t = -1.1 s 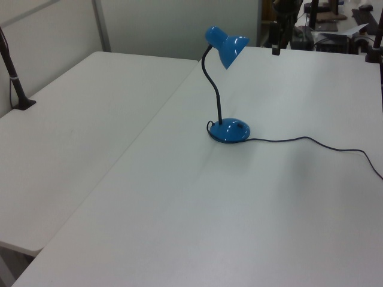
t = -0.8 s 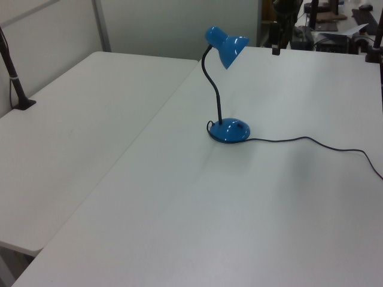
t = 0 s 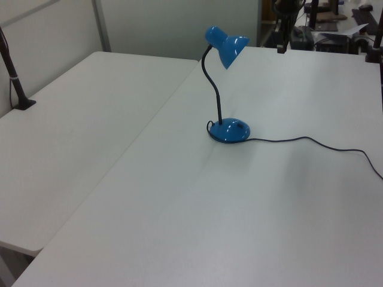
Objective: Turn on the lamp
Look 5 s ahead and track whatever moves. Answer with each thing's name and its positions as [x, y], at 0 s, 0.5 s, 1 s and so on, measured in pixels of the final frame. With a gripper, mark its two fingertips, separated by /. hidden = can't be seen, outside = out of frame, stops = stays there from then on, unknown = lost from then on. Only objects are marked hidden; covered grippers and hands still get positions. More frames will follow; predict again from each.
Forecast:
black robot gripper: [281, 53]/[282, 51] [282, 72]/[283, 70] [280, 103]/[281, 101] [267, 121]/[268, 119] [251, 123]/[252, 121] [243, 120]/[244, 118] [238, 123]/[239, 121] [237, 124]/[239, 122] [243, 124]/[244, 122] [259, 119]/[260, 117] [277, 102]/[279, 100]

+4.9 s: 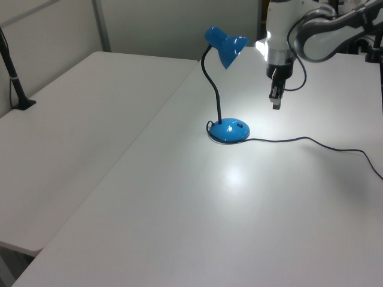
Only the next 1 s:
black robot gripper: [276, 109]/[277, 107] [282, 71]/[286, 66] [279, 60]/[284, 50]

